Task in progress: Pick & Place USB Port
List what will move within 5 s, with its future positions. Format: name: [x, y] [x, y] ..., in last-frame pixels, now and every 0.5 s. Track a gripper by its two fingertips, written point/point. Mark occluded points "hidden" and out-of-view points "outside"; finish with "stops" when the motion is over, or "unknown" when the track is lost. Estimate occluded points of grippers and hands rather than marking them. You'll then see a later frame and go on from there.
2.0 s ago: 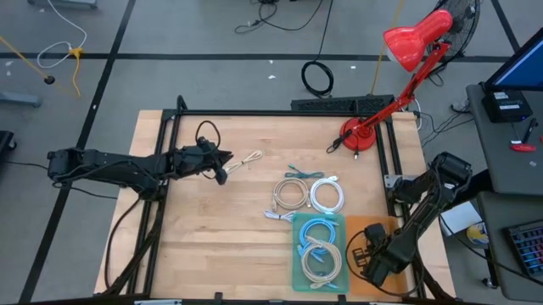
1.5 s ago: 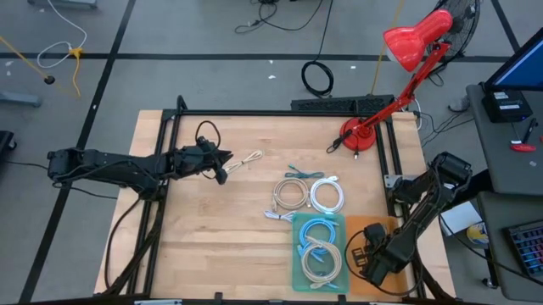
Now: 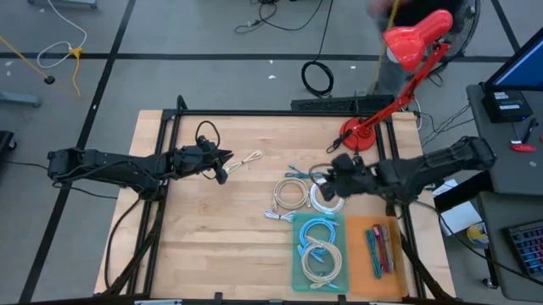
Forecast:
dark teal USB cable: [303, 174] [303, 174] [303, 174] [303, 174] [303, 174] [303, 174] [303, 174] [310, 160] [329, 159] [351, 182] [353, 217]
robot's right gripper: [323, 174]/[327, 171] [310, 163]/[313, 160] [305, 161]/[308, 158] [303, 171]/[305, 167] [306, 178]/[308, 172] [304, 178]/[306, 169] [303, 180]/[305, 172] [306, 173]/[307, 172] [333, 161]/[333, 161] [352, 183]/[352, 182] [361, 214]/[362, 213]

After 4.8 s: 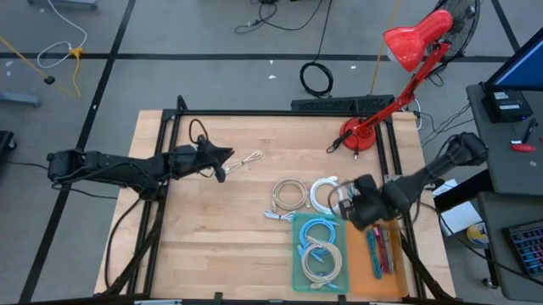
dark teal USB cable: [352, 203] [354, 237] [352, 251] stops
robot's left gripper: [233, 149]/[235, 152] [233, 145]/[235, 147] [234, 149]/[236, 152] [235, 155]/[236, 158] [234, 154]/[235, 157] [233, 155]/[235, 157] [232, 149]/[234, 151] [231, 145]/[233, 148] [230, 147]/[232, 150] [233, 148]/[235, 151] [264, 155]/[265, 158]
robot's right gripper: [356, 200]/[356, 200] [360, 240]/[361, 240] [353, 251]/[354, 251] [354, 249]/[356, 249] [351, 245]/[357, 243] [345, 215]/[351, 212] [343, 174]/[349, 171] [319, 158]/[324, 154] [301, 166]/[304, 162] [296, 174]/[299, 169] [301, 164]/[305, 160]

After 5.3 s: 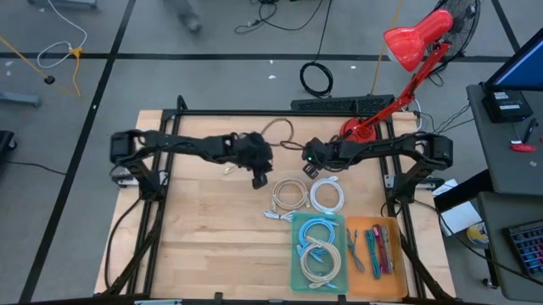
coiled beige cable: [291, 194] [291, 194] [291, 194] [290, 194] [285, 187] [271, 162] [262, 149] [253, 137] [248, 128] [263, 131] [270, 127]
robot's left gripper: [271, 166]/[271, 169] [280, 176]/[281, 179] [277, 176]/[280, 185] [276, 176]/[279, 185] [277, 180]/[278, 181] [265, 144]/[266, 145] [238, 115]/[240, 116] [229, 116]/[231, 117] [234, 115]/[235, 116] [251, 118]/[252, 120] [253, 117]/[254, 118]
robot's right gripper: [314, 157]/[318, 152] [324, 156]/[328, 152] [322, 155]/[327, 151] [321, 155]/[326, 151] [319, 155]/[324, 151] [311, 157]/[315, 153] [287, 153]/[290, 148] [269, 154]/[271, 147] [274, 151]/[275, 143] [273, 151]/[274, 144] [278, 134]/[282, 127]

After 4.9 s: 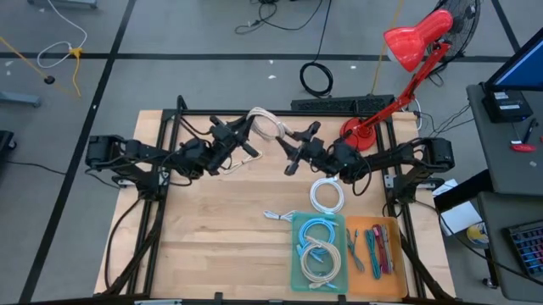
coiled beige cable: [267, 125] [281, 137] [282, 135] [283, 132] [281, 126] [279, 121] [276, 119] [274, 118] [272, 117] [276, 117] [295, 147]
robot's left gripper: [252, 115]/[254, 116] [265, 143]/[266, 144] [263, 152]/[264, 152] [266, 144]/[267, 145] [262, 127]/[263, 128] [259, 124]/[259, 125] [255, 122]/[256, 123] [252, 120]/[253, 120] [251, 119]/[252, 120] [243, 123]/[247, 126] [230, 123]/[235, 125]
robot's right gripper: [277, 135]/[281, 128] [281, 124]/[285, 120] [282, 117]/[285, 114] [283, 104]/[287, 102] [280, 106]/[287, 102] [274, 112]/[284, 105] [275, 111]/[283, 106] [276, 111]/[284, 106] [281, 108]/[282, 107] [284, 109]/[286, 108] [302, 119]/[304, 118]

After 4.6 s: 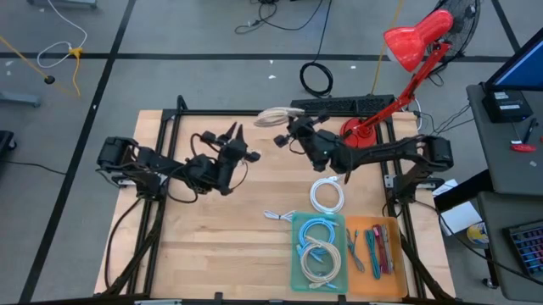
coiled beige cable: [277, 117] [300, 155] [322, 192] [321, 221] [313, 239] [320, 234] [316, 236] [316, 237] [313, 240] stops
robot's right gripper: [287, 108]/[289, 107] [307, 127]/[308, 126] [329, 188]/[330, 187] [329, 231]/[330, 230] [323, 234]/[324, 234] [331, 231]/[332, 230] [326, 233]/[327, 232] [325, 235]/[327, 234] [319, 241]/[322, 239] [314, 233]/[319, 230] [312, 228]/[318, 226]

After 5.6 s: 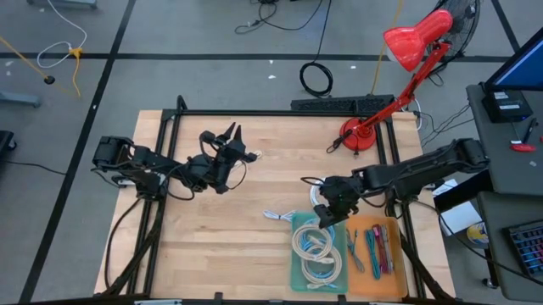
coiled beige cable: [312, 242] [312, 243] [312, 243] [311, 238] [311, 234] [309, 232] [309, 232] [310, 233] stops
robot's left gripper: [236, 123]/[240, 125] [236, 123]/[241, 126] [238, 127]/[242, 130] [238, 130]/[243, 133] [239, 132]/[243, 135] [239, 132]/[243, 135] [239, 131]/[243, 133] [238, 130]/[242, 132] [238, 130]/[242, 132] [232, 125]/[236, 127] [225, 119]/[226, 119]
robot's right gripper: [319, 229]/[326, 227] [320, 226]/[326, 224] [327, 245]/[333, 242] [321, 255]/[324, 252] [325, 243]/[326, 243] [323, 243]/[323, 243] [312, 203]/[312, 203] [314, 205]/[314, 205] [316, 208]/[316, 208] [313, 174]/[313, 174] [317, 155]/[317, 155]

